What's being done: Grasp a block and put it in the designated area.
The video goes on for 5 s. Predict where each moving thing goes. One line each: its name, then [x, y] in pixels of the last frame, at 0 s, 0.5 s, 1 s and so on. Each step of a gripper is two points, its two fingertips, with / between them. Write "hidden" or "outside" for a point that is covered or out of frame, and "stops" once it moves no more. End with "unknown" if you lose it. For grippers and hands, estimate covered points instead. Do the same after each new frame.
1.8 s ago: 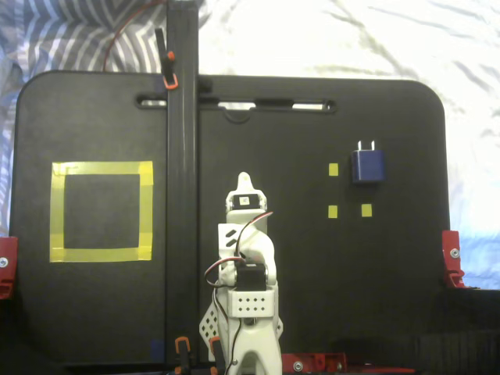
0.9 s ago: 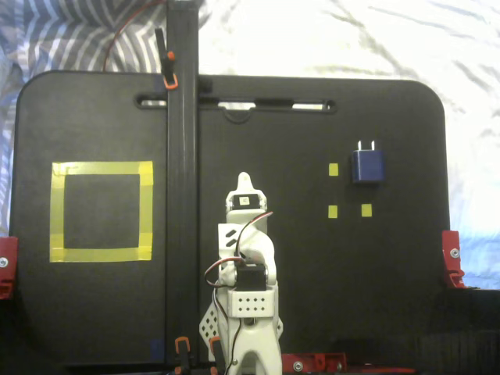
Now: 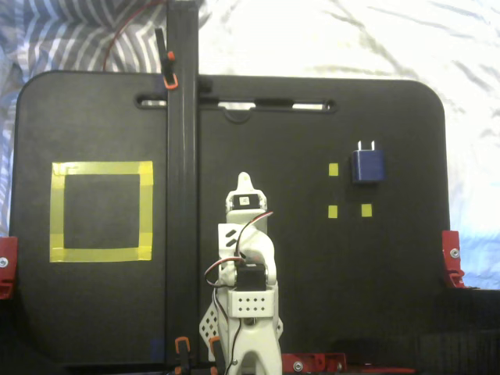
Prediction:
white robot gripper: [244, 173]/[245, 177] [244, 173]/[245, 177] [244, 173]/[245, 177] [244, 173]/[245, 177] [251, 164]/[252, 169] [269, 142]/[271, 146] [291, 141]/[295, 144] [326, 150]/[331, 152] [360, 159]/[366, 160] [375, 165]/[382, 166] [355, 163]/[386, 167]

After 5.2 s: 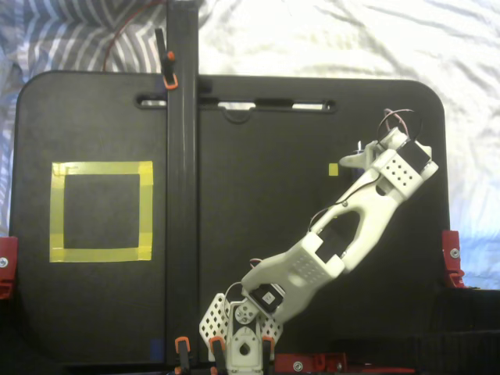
blue USB wall charger: [368, 165] [368, 165] [368, 165] [369, 165] [369, 165] [366, 164] [344, 156] [312, 142] [279, 128] hidden hidden
white robot gripper: [341, 162]/[387, 167] [336, 165]/[386, 168] [337, 166]/[386, 168] [342, 165]/[385, 168] [347, 164]/[385, 167] [346, 165]/[381, 167] [324, 157]/[360, 159] [291, 142]/[328, 146] [258, 127]/[296, 133] [213, 133]/[250, 137] [160, 154]/[195, 152]

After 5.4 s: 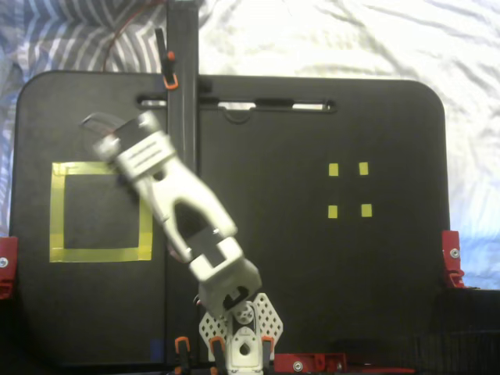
white robot gripper: [117, 170]/[151, 164] [108, 186]/[141, 181] [99, 202]/[132, 197] [95, 209]/[129, 205] [94, 210]/[129, 206] [94, 209]/[130, 205] [95, 206]/[132, 202] [96, 204]/[133, 200] [99, 206]/[138, 201] [102, 206]/[141, 200] [124, 169]/[152, 162]

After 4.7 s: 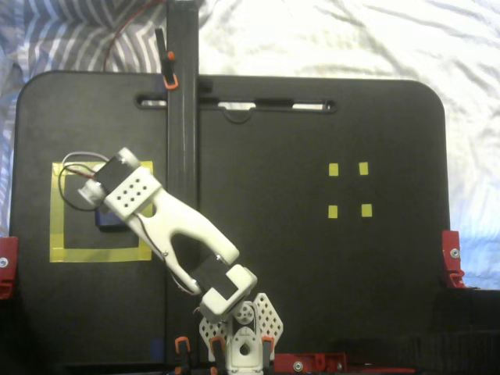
white robot gripper: [103, 205]/[142, 198] [137, 145]/[159, 138] [207, 95]/[215, 95] [230, 84]/[234, 87] [244, 98]/[245, 102] [243, 122]/[244, 126] [242, 138]/[243, 143] [241, 158]/[242, 162] [243, 173]/[244, 177] stops

